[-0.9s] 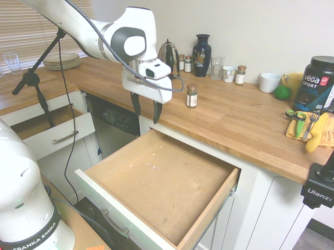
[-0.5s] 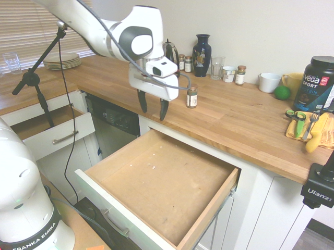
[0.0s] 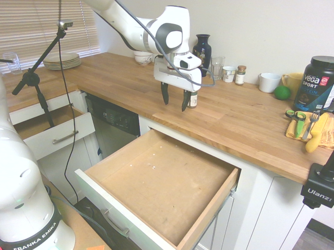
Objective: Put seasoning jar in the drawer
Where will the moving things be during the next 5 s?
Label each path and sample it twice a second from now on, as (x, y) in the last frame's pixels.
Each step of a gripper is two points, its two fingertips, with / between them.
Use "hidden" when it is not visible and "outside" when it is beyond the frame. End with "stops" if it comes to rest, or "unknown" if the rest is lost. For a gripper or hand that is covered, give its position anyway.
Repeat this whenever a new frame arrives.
seasoning jar with white label: (192, 96) (192, 96) (192, 96) (192, 96) (191, 95) (188, 92) (186, 89) (173, 92) (159, 109) (156, 125) (156, 143)
gripper: (189, 107)/(174, 101) (198, 102)/(183, 97) (200, 103)/(185, 98) (199, 105)/(185, 100) (196, 105)/(186, 102) (195, 105)/(188, 103) (194, 98)/(187, 96) (177, 99)/(170, 97) (164, 119)/(157, 116) (162, 132)/(155, 128) (161, 154)/(154, 149)

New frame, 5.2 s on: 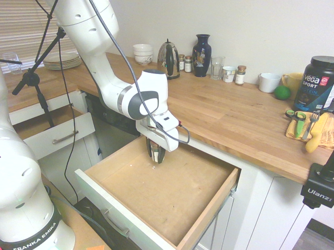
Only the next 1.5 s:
seasoning jar with white label: (156, 152) (156, 168) (155, 170) (155, 171)
gripper: (160, 160)/(153, 156) (160, 176)/(154, 171) (158, 177)/(152, 173) (159, 180)/(150, 173)

